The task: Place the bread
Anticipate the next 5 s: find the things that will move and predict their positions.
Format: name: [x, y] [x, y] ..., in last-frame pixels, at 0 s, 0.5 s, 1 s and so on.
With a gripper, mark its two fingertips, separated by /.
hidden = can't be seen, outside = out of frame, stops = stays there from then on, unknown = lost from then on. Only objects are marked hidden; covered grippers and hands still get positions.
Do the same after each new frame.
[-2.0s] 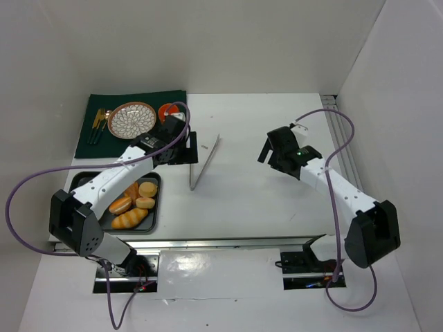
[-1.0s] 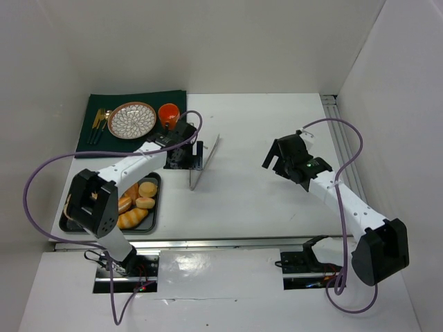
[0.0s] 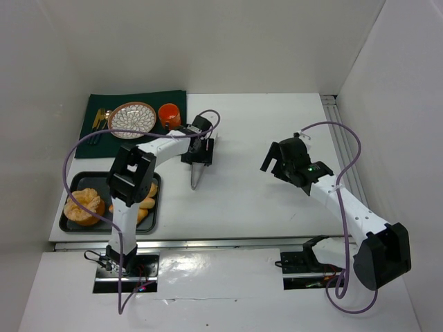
metal tongs: [200, 160] [194, 158] [143, 193] [126, 196] [117, 192] [109, 184] [104, 185] [102, 186] [100, 178] [113, 143] [137, 111]
large round bread: [84, 207] [84, 207] [84, 207] [84, 207] [84, 207] [84, 207] [84, 207] [85, 206] [88, 192] [104, 147] [127, 114]
robot's left gripper: [192, 164]/[208, 165] [196, 160]/[196, 160] [138, 192]/[138, 192] [120, 197]/[125, 192] [110, 199]/[119, 190] [105, 196]/[115, 187] [98, 194]/[109, 183] [98, 202]/[110, 190] [102, 197]/[106, 193] [103, 141]/[108, 138] [134, 112]/[139, 110]
robot's right gripper: [263, 166]/[285, 175] [263, 165]/[284, 174] [258, 166]/[280, 174] [257, 165]/[279, 172] [254, 160]/[276, 166] [253, 161]/[275, 166] [252, 161]/[274, 167] [252, 161]/[273, 167] [251, 162]/[272, 168] [250, 164]/[271, 169] [253, 163]/[275, 169]

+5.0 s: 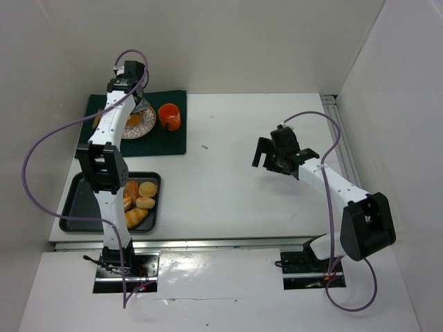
metal tongs: [138, 111] [141, 113] [129, 104] [120, 142] [126, 182] [128, 191] [123, 185] [115, 154] [122, 127] [127, 115] [127, 111]
small brown bread piece: [131, 190] [131, 190] [131, 190] [131, 190] [131, 190] [130, 191] [126, 181] [118, 140] [121, 109] [123, 104] hidden
robot's left gripper: [135, 113]/[140, 111] [133, 116]/[147, 111] [123, 100]/[136, 95] [115, 150]/[127, 146] [124, 195]/[137, 190] [123, 198]/[136, 191] [124, 200]/[131, 196] [113, 154]/[119, 149] [121, 124]/[126, 119] [126, 118]/[132, 114] [120, 116]/[132, 107]
robot's right gripper: [253, 163]/[275, 168] [253, 163]/[275, 169] [251, 164]/[272, 170] [247, 165]/[268, 171] stops

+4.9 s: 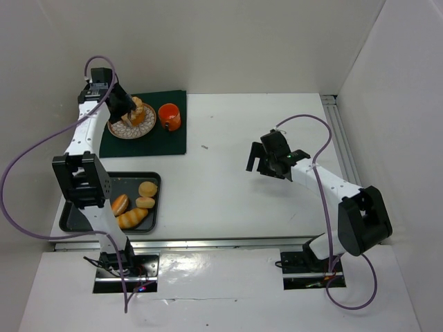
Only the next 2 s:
metal tongs: [127, 111] [136, 111] [192, 140] [220, 165] [223, 166]
robot's left gripper: [121, 118]/[133, 109] [136, 115]/[148, 109] [186, 143]/[198, 142] [198, 157]/[218, 156] [175, 131]/[199, 131]
robot's right gripper: [248, 168]/[270, 173] [248, 166]/[270, 172] [249, 166]/[271, 172] [251, 164]/[273, 171] [256, 163]/[278, 170]

